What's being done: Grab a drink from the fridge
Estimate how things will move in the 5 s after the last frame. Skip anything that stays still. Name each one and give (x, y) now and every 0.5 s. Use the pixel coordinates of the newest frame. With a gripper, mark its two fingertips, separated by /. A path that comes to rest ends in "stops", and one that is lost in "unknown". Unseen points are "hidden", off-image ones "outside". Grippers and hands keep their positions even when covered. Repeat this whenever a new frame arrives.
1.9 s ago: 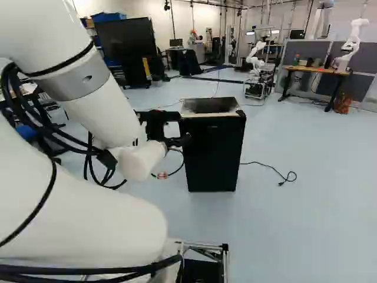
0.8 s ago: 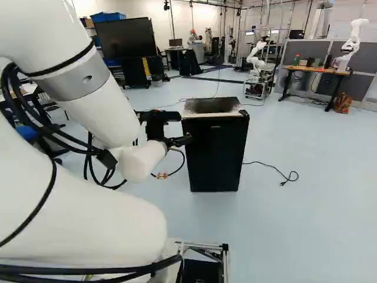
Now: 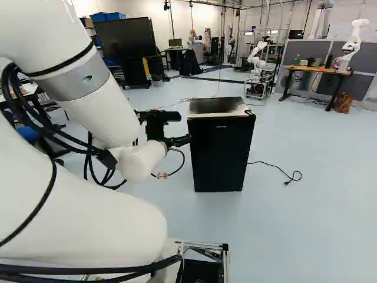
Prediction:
black gripper with orange fingertips: (191, 135)/(166, 124) (191, 135)/(166, 124) (191, 134)/(166, 123) (190, 133)/(166, 122) (188, 130)/(164, 119) (185, 127)/(161, 117) (181, 124)/(158, 115) (178, 126)/(156, 117) (177, 127)/(156, 121) (181, 129)/(162, 122) (186, 131)/(169, 123)

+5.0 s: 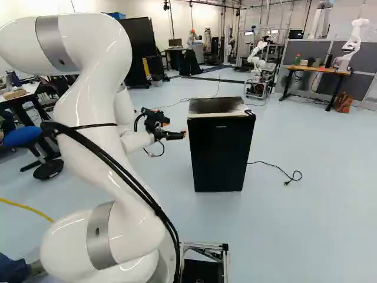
black gripper with orange fingertips: (186, 131)/(169, 123) (189, 131)/(174, 121) (192, 130)/(178, 120) (195, 129)/(181, 119) (197, 130)/(184, 119) (197, 130)/(184, 121) (197, 129)/(184, 121) (197, 129)/(185, 121) (198, 129)/(186, 121) (200, 130)/(187, 121) (201, 131)/(188, 122)

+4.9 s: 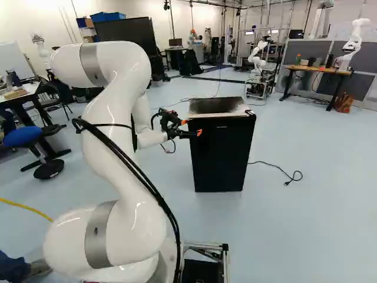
black mini fridge door: (220, 153) (221, 157) (223, 161) (223, 161) (223, 161) (223, 161) (223, 162) (226, 164) (231, 168) (238, 171) (245, 174)
black gripper with orange fingertips: (201, 130)/(188, 121) (201, 134)/(187, 126) (200, 139)/(185, 131) (201, 139)/(186, 132) (203, 140)/(188, 133) (205, 140)/(191, 133) (211, 141)/(198, 132) (221, 147)/(208, 135) (233, 156)/(221, 141) (245, 168)/(236, 149) (258, 179)/(252, 156)

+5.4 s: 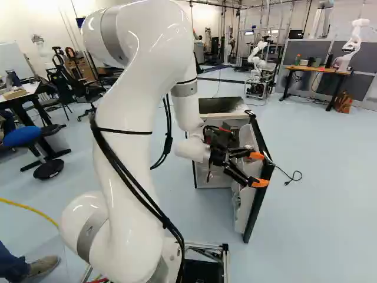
black mini fridge door: (252, 175) (259, 176) (265, 176) stops
black gripper with orange fingertips: (269, 183)/(264, 157) (282, 184)/(279, 157) (291, 185)/(289, 158) (288, 181)/(284, 156) (278, 170)/(265, 148) (262, 158)/(244, 142) (248, 147)/(227, 137) (238, 143)/(217, 136) (230, 143)/(209, 136) (223, 142)/(202, 137) (220, 143)/(200, 139)

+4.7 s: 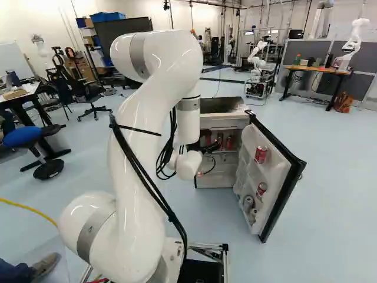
black gripper with orange fingertips: (220, 141)/(199, 137) (220, 144)/(200, 140) (221, 147)/(202, 142) (223, 149)/(205, 145) (224, 151)/(208, 146) (226, 148)/(210, 144) (226, 145)/(210, 141) stops

